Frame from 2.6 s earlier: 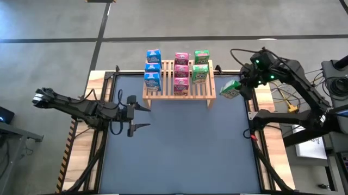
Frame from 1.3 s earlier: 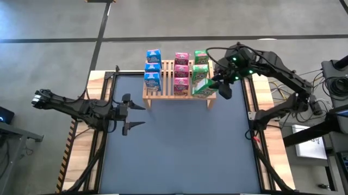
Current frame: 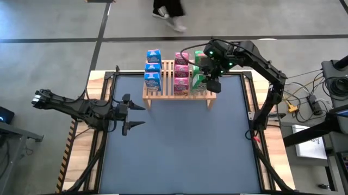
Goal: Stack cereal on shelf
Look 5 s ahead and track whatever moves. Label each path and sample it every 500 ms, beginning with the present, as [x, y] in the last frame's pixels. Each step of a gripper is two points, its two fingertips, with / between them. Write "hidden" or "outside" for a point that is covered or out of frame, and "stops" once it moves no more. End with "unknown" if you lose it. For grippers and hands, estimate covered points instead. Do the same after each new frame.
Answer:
green cereal box: [200, 83] [209, 90] [205, 90] [203, 87] stops
robot's left gripper: [145, 110]/[145, 122] [146, 110]/[145, 122] [147, 110]/[147, 122] [147, 110]/[147, 122] [147, 110]/[147, 122] [147, 110]/[147, 122] [147, 110]/[147, 122] [145, 107]/[145, 119] [137, 101]/[137, 113] [135, 102]/[135, 113] [127, 99]/[128, 110]
robot's right gripper: [202, 83]/[203, 77] [213, 89]/[213, 84] [206, 88]/[206, 83] [203, 86]/[203, 81] [204, 86]/[204, 81] [204, 86]/[204, 78] [213, 82]/[214, 73] [218, 85]/[219, 77] [219, 94]/[221, 86] [217, 101]/[219, 94] [226, 101]/[228, 93]

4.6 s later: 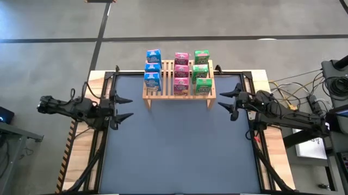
robot's left gripper: [134, 102]/[134, 113] [128, 99]/[129, 110] [134, 104]/[135, 114] [136, 110]/[137, 114] [137, 115]/[137, 115] stops
robot's right gripper: [219, 102]/[220, 94] [224, 103]/[225, 95] [220, 106]/[221, 99] [218, 107]/[220, 101] [219, 105]/[220, 102] [219, 104]/[219, 104] stops

